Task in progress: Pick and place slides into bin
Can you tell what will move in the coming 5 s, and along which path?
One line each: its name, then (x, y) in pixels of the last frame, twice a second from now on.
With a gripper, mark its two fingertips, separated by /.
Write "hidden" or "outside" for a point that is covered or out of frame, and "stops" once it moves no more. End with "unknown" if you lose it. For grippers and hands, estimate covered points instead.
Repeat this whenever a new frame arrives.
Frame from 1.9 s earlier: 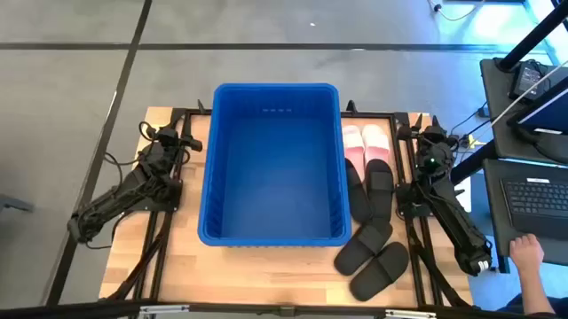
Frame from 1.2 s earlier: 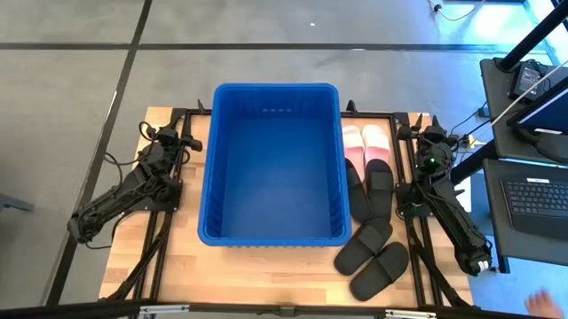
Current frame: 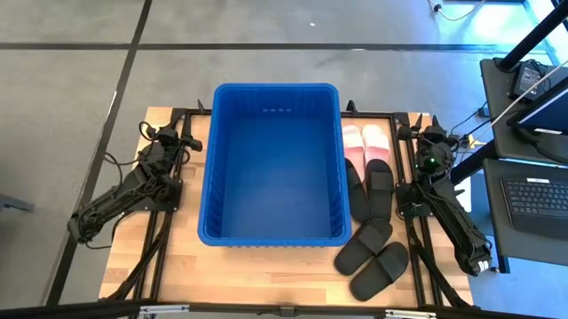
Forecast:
right gripper: (421, 113)/(435, 115) (421, 113)/(435, 115) (421, 113)/(435, 115) (421, 113)/(435, 115) (421, 112)/(434, 115) (423, 109)/(435, 112) (434, 100)/(442, 101) (438, 99)/(446, 99) (426, 102)/(438, 100) (405, 110)/(420, 97) (398, 102)/(407, 84)

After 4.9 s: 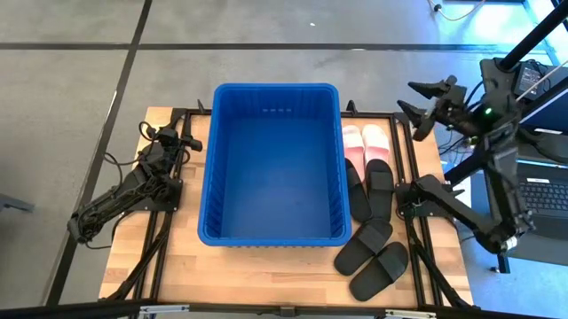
black slide sandal: (379, 271) (379, 271) (379, 271) (379, 271) (379, 271) (379, 271) (379, 271) (379, 271) (379, 271) (373, 279) (368, 287)
right gripper: (398, 101)/(408, 83) (399, 105)/(400, 87) (385, 140)/(388, 123) (372, 175)/(376, 160) (363, 218)/(367, 202) (362, 261)/(364, 245) (368, 269)/(365, 254) (373, 273)/(365, 259) (373, 271)/(367, 262) (370, 276)/(365, 268) (367, 282)/(363, 274)

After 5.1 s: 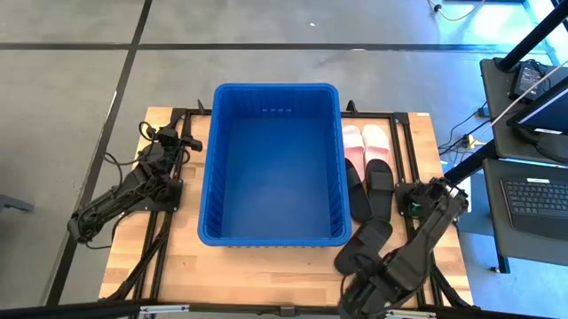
blue plastic bin: (275, 164) (265, 164) (264, 162) (264, 163) (264, 167) (264, 169) (264, 169) (265, 169) (268, 169) (274, 167) (280, 164)
black slide sandal: (367, 289) (346, 252) (348, 233) (347, 233) (336, 248) (328, 242) (314, 182) (305, 131) (312, 132) (318, 130) (318, 127)
right gripper: (367, 283)/(363, 275) (348, 251)/(346, 243) (347, 235)/(346, 227) (347, 235)/(345, 227) (336, 249)/(334, 242) (328, 243)/(326, 236) (313, 181)/(313, 174) (304, 130)/(305, 123) (311, 131)/(312, 124) (316, 130)/(317, 123) (317, 127)/(318, 120)

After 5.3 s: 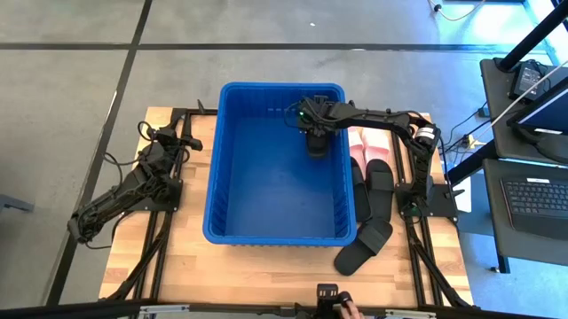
black slide sandal: (318, 128) (319, 134) (320, 139) (319, 142) (319, 143) stops
right gripper: (317, 127)/(318, 120) (317, 131)/(318, 123) (317, 136)/(318, 125) (314, 139)/(315, 124) (313, 150)/(313, 133) (336, 202)/(333, 185) (359, 254)/(353, 237) (362, 255)/(355, 239) stops

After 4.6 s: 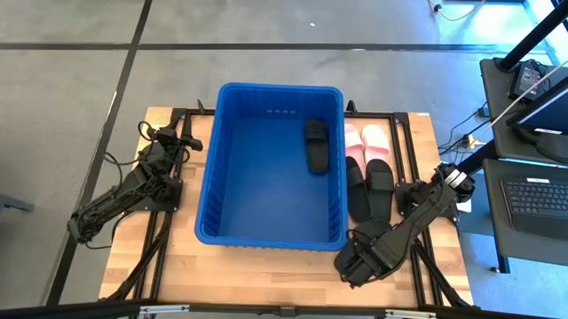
black slide sandal: (363, 247) (364, 248) (364, 248) (365, 249) (366, 260) (357, 262) (333, 207) (307, 143) (291, 132) (290, 138) (291, 141)
right gripper: (365, 256)/(357, 241) (366, 254)/(358, 240) (367, 252)/(360, 239) (368, 248)/(362, 239) (366, 256)/(363, 250) (357, 258)/(355, 251) (335, 204)/(334, 197) (308, 140)/(308, 134) (292, 128)/(292, 122) (290, 133)/(291, 127) (290, 136)/(291, 130)

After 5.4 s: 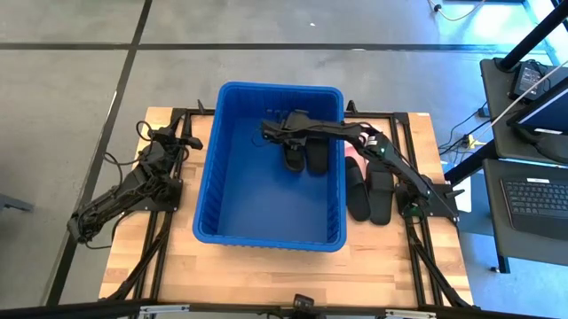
right gripper: (292, 139)/(293, 133) (292, 140)/(293, 133) (291, 143)/(293, 134) (289, 146)/(291, 135) (285, 143)/(288, 130) (280, 145)/(282, 131) (276, 149)/(279, 135) (279, 146)/(281, 132) (284, 143)/(287, 129) (285, 141)/(289, 126) (286, 138)/(290, 124)

